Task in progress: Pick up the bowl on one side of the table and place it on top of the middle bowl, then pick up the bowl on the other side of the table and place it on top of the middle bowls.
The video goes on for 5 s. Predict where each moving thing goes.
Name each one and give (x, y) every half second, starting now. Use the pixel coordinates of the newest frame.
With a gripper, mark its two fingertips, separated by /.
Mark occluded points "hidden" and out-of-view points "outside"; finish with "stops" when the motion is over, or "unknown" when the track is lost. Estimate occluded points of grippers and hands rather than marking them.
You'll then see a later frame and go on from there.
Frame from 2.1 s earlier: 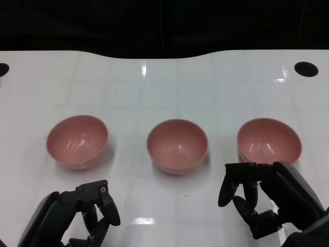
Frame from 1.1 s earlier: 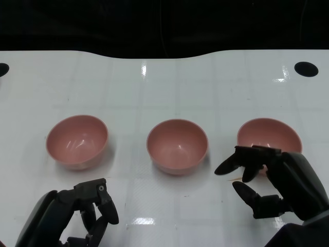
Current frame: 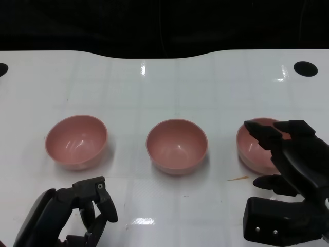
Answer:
pink bowl: (269, 146) (269, 146) (273, 144) (252, 129) (231, 114) (210, 99) (185, 121) (179, 138) (168, 143) (164, 144) (173, 145)
right gripper: (253, 183)/(245, 122) (256, 179)/(247, 128) (257, 182)/(248, 148) (240, 166)/(234, 136) (223, 150)/(220, 124) (206, 134)/(206, 112) (188, 156)/(181, 135) (183, 171)/(175, 150) (176, 174)/(162, 152) (176, 172)/(155, 146) (183, 168)/(161, 137)

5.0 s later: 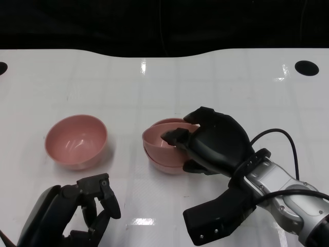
left gripper: (108, 211)/(118, 218) (108, 213)/(119, 219) (108, 213)/(119, 220) (108, 213)/(119, 220) (108, 213)/(119, 220) (108, 214)/(119, 221) (109, 213)/(120, 214) (114, 210)/(120, 170) (98, 198)/(99, 139) (97, 184)/(95, 138) (94, 173)/(90, 140)
right gripper: (183, 167)/(161, 136) (186, 175)/(164, 139) (187, 186)/(164, 142) (186, 177)/(170, 122) (197, 180)/(183, 130) (223, 184)/(208, 180) (239, 190)/(227, 199) (240, 188)/(230, 198) (238, 189)/(228, 199) (238, 191)/(228, 201) (238, 192)/(228, 201)

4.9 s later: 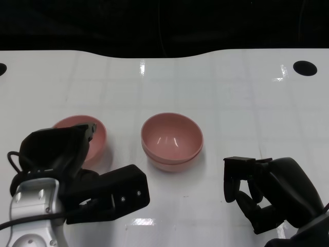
pink bowl: (77, 142) (77, 142) (66, 148) (71, 132) (84, 114) (115, 101) (145, 97) (162, 105) (167, 113) (168, 119) (170, 128)
left gripper: (97, 173)/(91, 137) (86, 173)/(86, 148) (82, 175)/(88, 153) (93, 160)/(95, 140) (103, 145)/(100, 126) (127, 135)/(119, 115) (149, 132)/(145, 110) (158, 141)/(159, 121) (160, 148)/(164, 129) (159, 152)/(165, 133) (161, 156)/(178, 128)

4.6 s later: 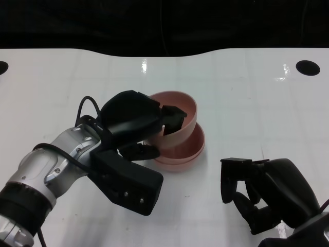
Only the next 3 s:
pink bowl: (168, 120) (171, 130) (173, 138) stops
left gripper: (159, 153)/(166, 134) (162, 157)/(181, 126) (161, 163)/(189, 119) (149, 174)/(171, 115) (134, 182)/(152, 129) (115, 185)/(134, 171) (103, 186)/(122, 196)

